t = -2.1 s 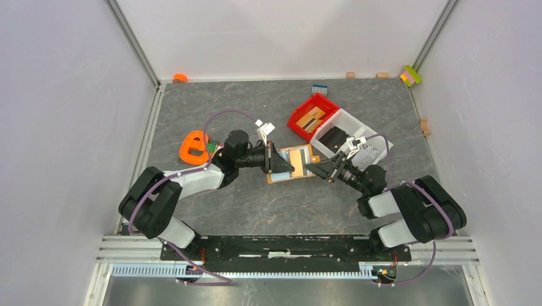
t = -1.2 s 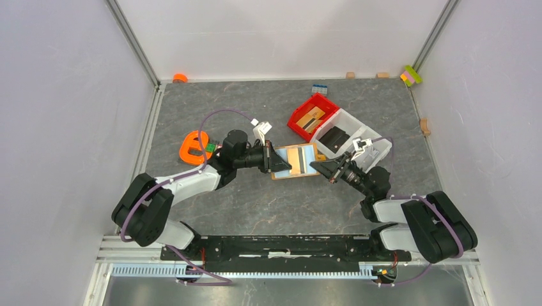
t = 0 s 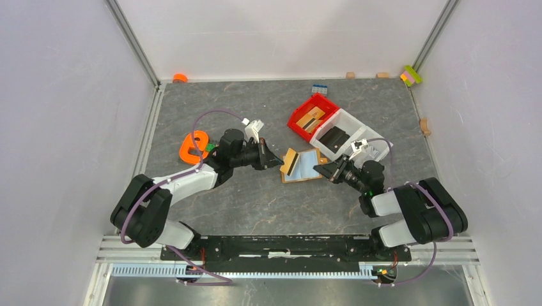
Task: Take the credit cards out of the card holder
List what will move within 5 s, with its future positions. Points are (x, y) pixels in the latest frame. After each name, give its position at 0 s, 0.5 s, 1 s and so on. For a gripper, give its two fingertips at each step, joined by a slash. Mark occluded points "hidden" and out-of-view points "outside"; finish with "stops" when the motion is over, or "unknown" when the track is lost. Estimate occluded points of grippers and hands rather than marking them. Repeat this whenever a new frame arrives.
gold credit card with black stripe: (290, 161) (290, 167) (290, 174) (290, 174) (290, 174) (290, 174) (290, 174) (292, 161) (295, 146) (298, 130) (305, 109)
robot's left gripper: (283, 162)/(283, 162) (284, 167)/(284, 167) (284, 173)/(284, 173) (284, 173)/(284, 173) (285, 173)/(285, 173) (286, 175)/(286, 175) (288, 176)/(288, 176) (285, 168)/(285, 168) (281, 163)/(281, 163) (297, 131)/(297, 131) (305, 109)/(305, 109)
robot's right gripper: (315, 166)/(315, 166) (314, 166)/(326, 168) (314, 164)/(327, 163) (301, 170)/(309, 167) (299, 175)/(303, 174) (297, 175)/(299, 174) (296, 176)/(297, 175) (299, 171)/(306, 168) (319, 156)/(329, 153) (335, 154)/(345, 154) (334, 157)/(344, 157)

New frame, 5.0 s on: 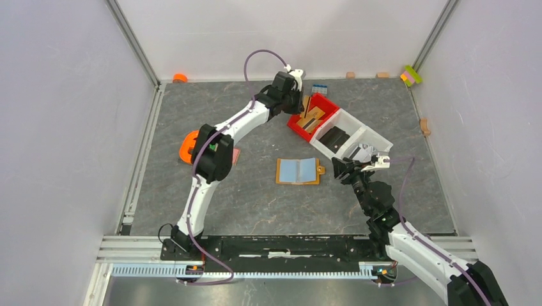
gold credit card with black stripe: (306, 107) hidden hidden (312, 117) stops
robot's left gripper: (304, 110)/(304, 110) (311, 116)/(311, 116) (300, 111)/(305, 115) (294, 119)/(301, 124) (276, 148)/(286, 152) (258, 159)/(278, 166) (267, 166)/(282, 171) (278, 169)/(283, 170) (283, 170)/(284, 171) (286, 172)/(287, 172) (278, 165)/(281, 165)
robot's right gripper: (333, 157)/(343, 157) (333, 156)/(343, 156) (336, 156)/(345, 156) (337, 155)/(347, 155) (320, 161)/(338, 161) (312, 165)/(332, 165) (312, 168)/(326, 169) (315, 169)/(317, 170) (306, 175)/(308, 175) (300, 177)/(302, 176) (307, 171)/(310, 171)

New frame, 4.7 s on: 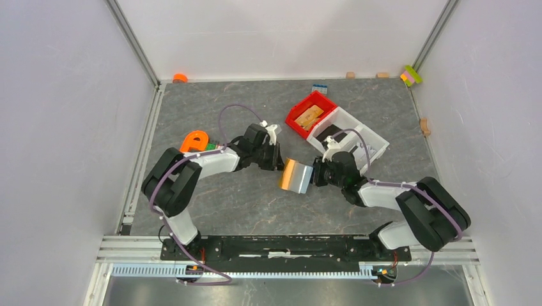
orange card holder: (296, 176) (294, 173) (296, 174) (299, 175) (299, 176) (301, 178) (307, 182) (306, 182) (305, 181) stops
robot's right gripper: (303, 175)/(304, 175) (310, 170)/(313, 170) (316, 168)/(318, 168) (310, 167)/(311, 167) (302, 168)/(303, 168) (297, 170)/(297, 170) (293, 173)/(304, 169) (304, 167)/(304, 167) (301, 173)/(301, 173) (312, 164)/(312, 164) (312, 173)/(312, 173)

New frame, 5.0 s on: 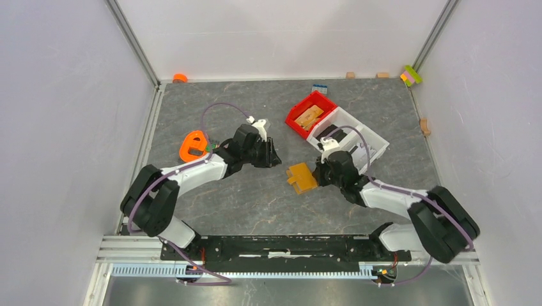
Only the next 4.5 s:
robot's left gripper: (275, 161)/(280, 162) (241, 152)/(261, 155) (233, 148)/(254, 151) (234, 148)/(255, 152) (229, 147)/(251, 150) (227, 146)/(249, 149) (216, 148)/(238, 152) (202, 153)/(224, 156) (193, 149)/(214, 149) (192, 145)/(213, 144)
robot's right gripper: (314, 173)/(314, 173) (333, 170)/(344, 168) (333, 169)/(334, 169) (351, 168)/(351, 168) (357, 159)/(375, 158) (364, 151)/(389, 152) (371, 147)/(396, 150) stops

